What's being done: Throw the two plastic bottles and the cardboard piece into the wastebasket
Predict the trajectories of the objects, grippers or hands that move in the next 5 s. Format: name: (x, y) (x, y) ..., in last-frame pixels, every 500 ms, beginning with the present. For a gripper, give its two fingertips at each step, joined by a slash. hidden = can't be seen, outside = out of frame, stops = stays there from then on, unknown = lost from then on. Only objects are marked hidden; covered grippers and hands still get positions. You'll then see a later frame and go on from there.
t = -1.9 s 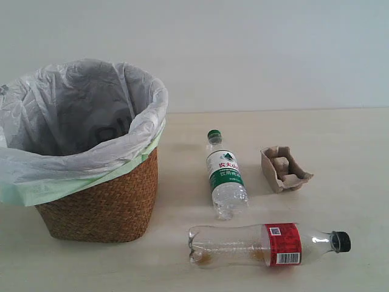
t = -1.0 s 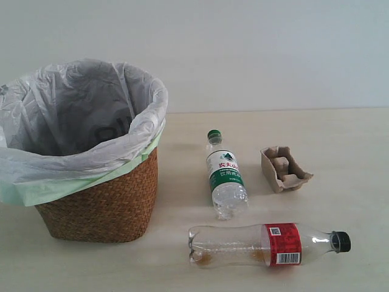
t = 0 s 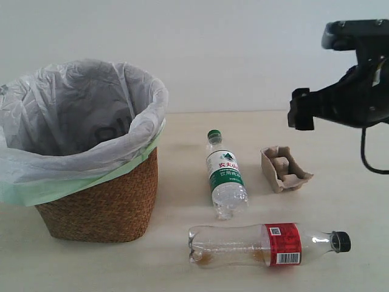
green-label plastic bottle: (226, 176) (226, 176) (226, 176) (226, 176) (226, 176) (226, 176) (226, 176) (226, 176) (226, 176) (226, 176) (233, 171)
robot's right gripper: (293, 121)/(356, 117) (266, 169)/(316, 160) (258, 177)/(303, 167) (278, 172)/(293, 167) outside (213, 26)/(233, 29) (141, 15)/(205, 29) (218, 127)/(278, 116) (200, 174)/(251, 166) (201, 186)/(249, 175) (226, 192)/(252, 184)

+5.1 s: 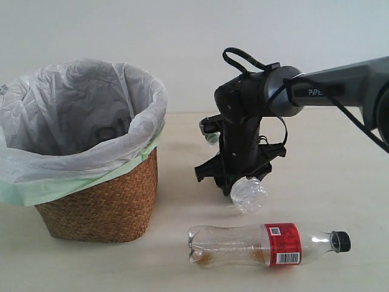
green-label plastic bottle: (235, 170) (292, 84) (311, 52) (154, 121) (93, 151) stops
red-label plastic bottle: (266, 245) (266, 245) (266, 245) (266, 245) (266, 245) (266, 245) (266, 245) (266, 245) (267, 237) (326, 135) (335, 66)
robot's right gripper: (227, 192)/(253, 184) (284, 104)/(315, 88) (289, 73)/(324, 56) outside (148, 47)/(214, 49) (185, 84)/(242, 64) (253, 181)/(292, 138) (254, 258)/(272, 201) (266, 263)/(276, 219) (309, 185)/(324, 157) outside

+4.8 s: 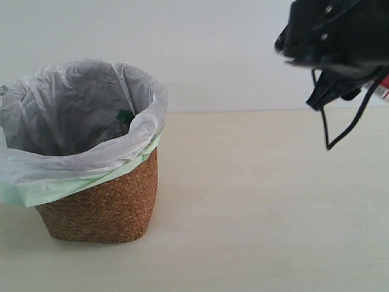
red-label plastic bottle: (367, 74) (288, 54) (155, 101) (89, 139) stops
robot's right gripper: (357, 82)/(385, 52) outside outside outside/(184, 1) outside outside outside outside outside outside outside

